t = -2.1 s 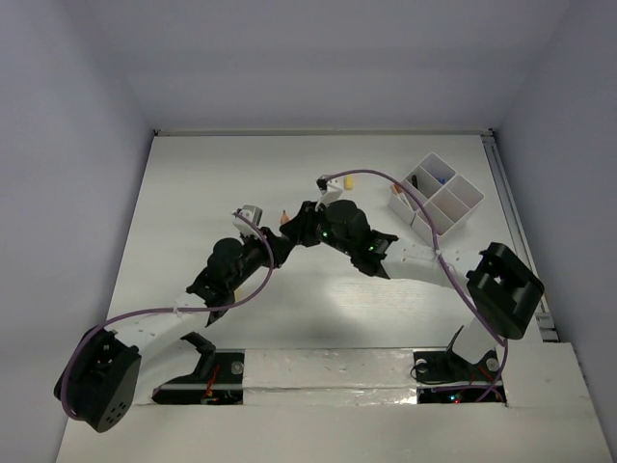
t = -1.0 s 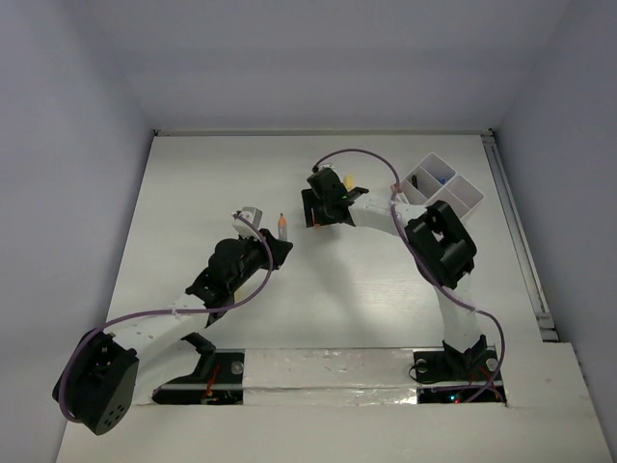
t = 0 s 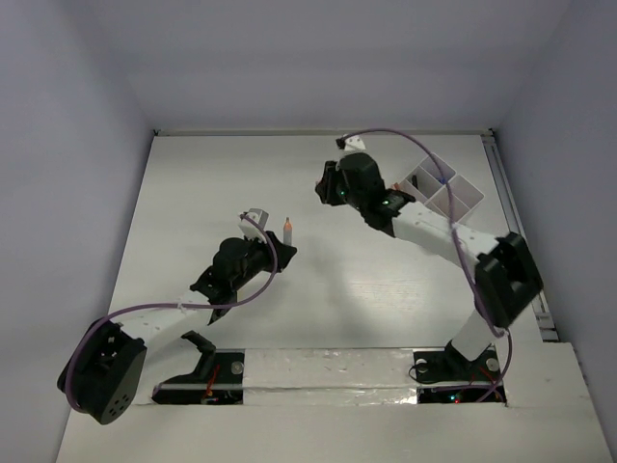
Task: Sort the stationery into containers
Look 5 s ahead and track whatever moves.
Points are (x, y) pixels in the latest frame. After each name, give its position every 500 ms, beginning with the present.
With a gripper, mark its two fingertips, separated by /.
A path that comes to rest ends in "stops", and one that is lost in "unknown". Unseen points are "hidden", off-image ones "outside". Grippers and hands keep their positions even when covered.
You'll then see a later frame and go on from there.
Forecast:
orange highlighter body: (287, 235) (287, 235) (286, 231) (285, 230) (283, 230) (281, 231) (280, 234) (285, 244) (290, 253) stops
orange highlighter cap: (319, 184) (288, 191) (278, 196) (278, 199) (279, 201) (279, 208) (278, 213) (285, 224) (291, 235) stops
robot's left gripper: (291, 246)/(295, 247) (292, 244)/(296, 245) (291, 241)/(295, 242) (289, 239)/(293, 240) (289, 238)/(292, 239) (286, 240)/(290, 241) (284, 241)/(288, 242) (286, 244)/(290, 245) (291, 260)/(295, 261) (295, 268)/(298, 269) (293, 260)/(297, 261)
robot's right gripper: (318, 188)/(324, 188) (283, 186)/(288, 185) (274, 196)/(279, 195) (274, 200)/(279, 199) (275, 201)/(280, 200) (274, 211)/(279, 209) (272, 217)/(277, 215) (274, 221)/(278, 219) (285, 239)/(289, 237) (289, 248)/(294, 247) (290, 241)/(294, 241)

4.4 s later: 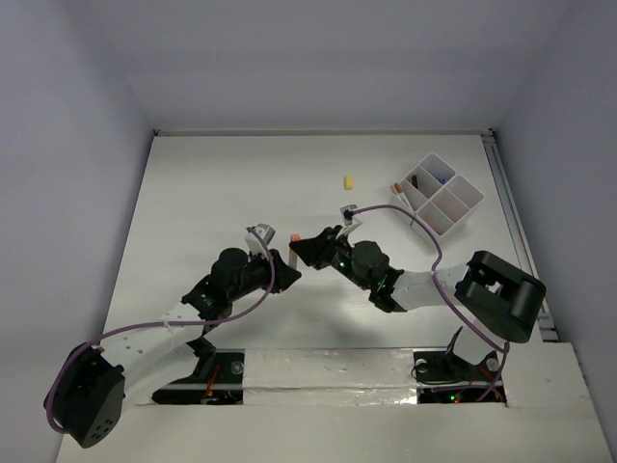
orange highlighter body: (293, 258) (293, 255) (292, 252) (293, 250) (320, 245) hidden hidden hidden hidden (464, 199) (464, 199)
orange highlighter cap: (295, 241) (295, 238) (295, 234) (301, 236) (330, 229) (435, 176) hidden hidden hidden (467, 195) (467, 195)
robot's left gripper: (295, 268)/(298, 269) (294, 262)/(298, 263) (294, 261)/(298, 262) (293, 257)/(300, 259) (276, 225)/(299, 233) (277, 225)/(301, 234) (282, 231)/(305, 243) (282, 231)/(306, 243) (282, 231)/(306, 243) (277, 227)/(293, 233) (263, 224)/(269, 226)
robot's right gripper: (289, 248)/(294, 246) (290, 243)/(294, 242) (290, 240)/(295, 240) (295, 241)/(299, 240) (332, 224)/(338, 224) (436, 176)/(442, 179) (477, 163)/(484, 167) (476, 166)/(483, 169) (456, 161)/(477, 170) (362, 174)/(362, 174) (262, 254)/(276, 247)

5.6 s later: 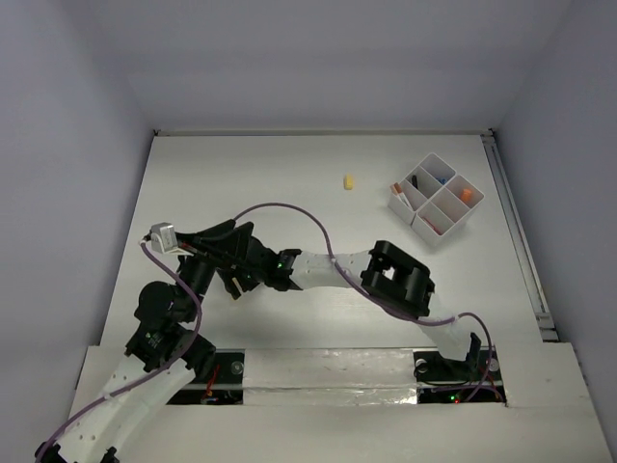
yellow highlighter body: (235, 284) (260, 260) (285, 236) (303, 219) (296, 224) (289, 226) (285, 224) stops
yellow highlighter cap: (348, 182) (348, 182) (348, 182) (348, 182) (348, 182) (348, 182) (348, 182) hidden hidden (347, 186) (339, 211)
robot's left gripper: (234, 219)/(250, 221) (231, 221)/(248, 223) (249, 225)/(266, 227) (279, 242)/(296, 243) (290, 239)/(304, 240) (295, 236)/(302, 237) (293, 236)/(297, 237) (283, 233)/(287, 233) stops
robot's right gripper: (228, 287)/(246, 273) (238, 277)/(244, 273) (302, 238)/(308, 237) (296, 201)/(302, 200) (289, 208)/(295, 208) (281, 213)/(287, 212) (279, 214)/(286, 212) (324, 185)/(331, 185) (336, 178)/(354, 179) (344, 180)/(353, 180) (328, 220)/(334, 217)

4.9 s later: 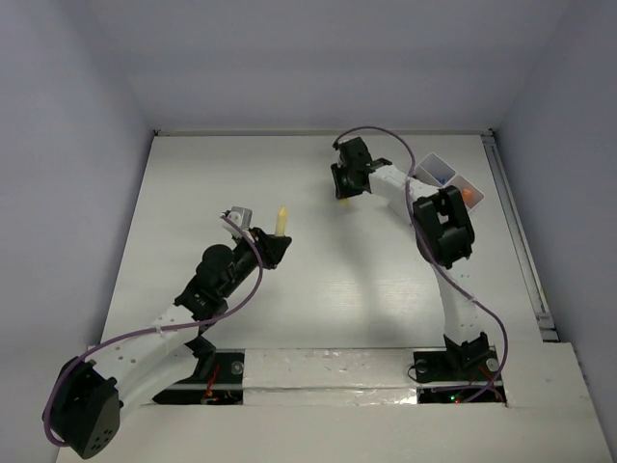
yellow highlighter cap: (343, 197) (326, 249) hidden hidden hidden hidden hidden (330, 238) stops
robot's right gripper: (337, 196)/(342, 195) (319, 251)/(334, 240) (328, 261)/(348, 248) (328, 256)/(346, 247) (328, 245)/(345, 237) (332, 250)/(350, 242) (337, 249)/(354, 242) (341, 237)/(358, 232) (338, 233)/(355, 228) (327, 232)/(347, 227) (325, 236)/(336, 234)

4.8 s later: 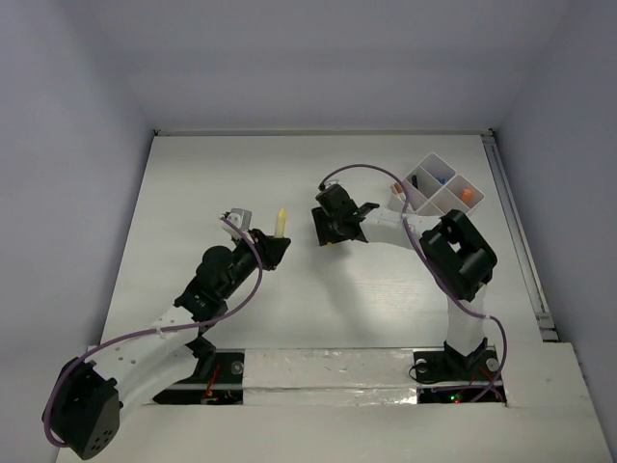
yellow highlighter cap: (329, 238) hidden (309, 185) (291, 189) (281, 194) (277, 199) (273, 204) (271, 205) (271, 208) (273, 211) (275, 213)
robot's right gripper: (322, 238)/(338, 234) (331, 233)/(334, 233) (312, 198)/(318, 197) (285, 182)/(290, 182) (277, 197)/(282, 196) (275, 198)/(280, 198) (269, 205)/(274, 205) (266, 207)/(270, 207) (266, 211)/(270, 210) (268, 215)/(273, 215) (265, 216)/(270, 215)

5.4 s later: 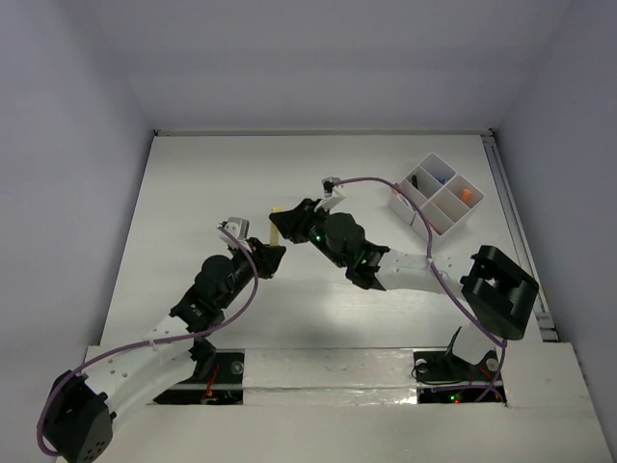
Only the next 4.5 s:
yellow highlighter body: (274, 232) (280, 235) (288, 224) (338, 187) (400, 162) hidden hidden hidden hidden hidden
yellow highlighter cap: (276, 214) (283, 217) (292, 203) (345, 164) (412, 139) hidden hidden hidden hidden hidden
robot's left gripper: (278, 243)/(282, 243) (285, 245)/(289, 246) (288, 244)/(292, 245) (270, 226)/(284, 233) (272, 241)/(292, 253) stops
robot's right gripper: (270, 219)/(274, 218) (279, 224)/(284, 224) (284, 218)/(289, 218) (336, 155)/(341, 157) (470, 137)/(476, 142) (482, 156)/(489, 160) (475, 159)/(482, 162) (477, 152)/(484, 155) (474, 161)/(481, 164) (465, 154)/(486, 164)

